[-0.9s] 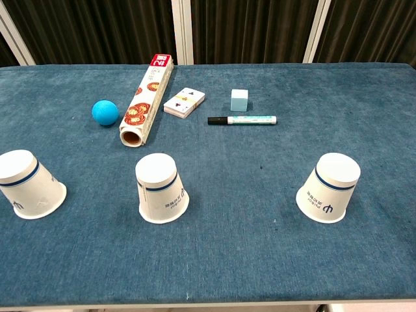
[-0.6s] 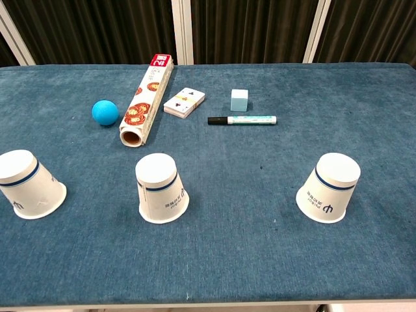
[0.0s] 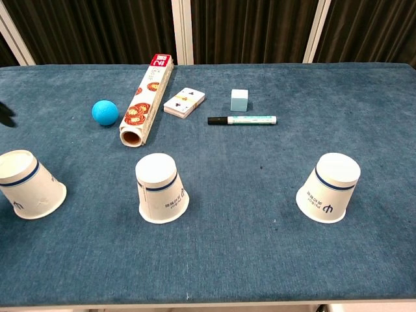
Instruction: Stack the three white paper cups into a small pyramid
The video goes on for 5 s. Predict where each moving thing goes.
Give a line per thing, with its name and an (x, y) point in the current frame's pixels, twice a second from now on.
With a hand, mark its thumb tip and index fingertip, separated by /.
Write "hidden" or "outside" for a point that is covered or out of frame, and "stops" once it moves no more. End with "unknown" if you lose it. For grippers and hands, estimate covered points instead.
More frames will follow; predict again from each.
white paper cup: (31, 185) (31, 185) (31, 185) (62, 180) (98, 181) (111, 186) stops
white paper cup: (328, 188) (328, 188) (328, 188) (328, 188) (328, 188) (328, 188) (328, 188) (328, 188) (328, 188) (326, 177) (228, 106)
left robot hand: (0, 182)/(14, 125) (0, 192)/(42, 144) (1, 189)/(34, 156) (36, 183)/(67, 152) (75, 184)/(105, 153) (91, 189)/(119, 157) (81, 193)/(118, 142) (15, 169)/(47, 105) outside outside outside
right robot hand: outside outside outside outside outside outside outside (407, 193)/(350, 120) (364, 189)/(314, 143) (347, 177)/(311, 153) (256, 100)/(211, 68)

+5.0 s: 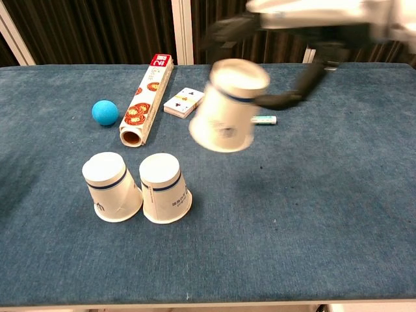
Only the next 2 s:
white paper cup: (228, 106) (129, 129) (118, 145) (114, 145) (114, 145)
right robot hand: (256, 100)/(211, 68) (142, 122)/(102, 97) (129, 138)/(91, 112) (158, 120)/(120, 74) (276, 66)/(250, 0)

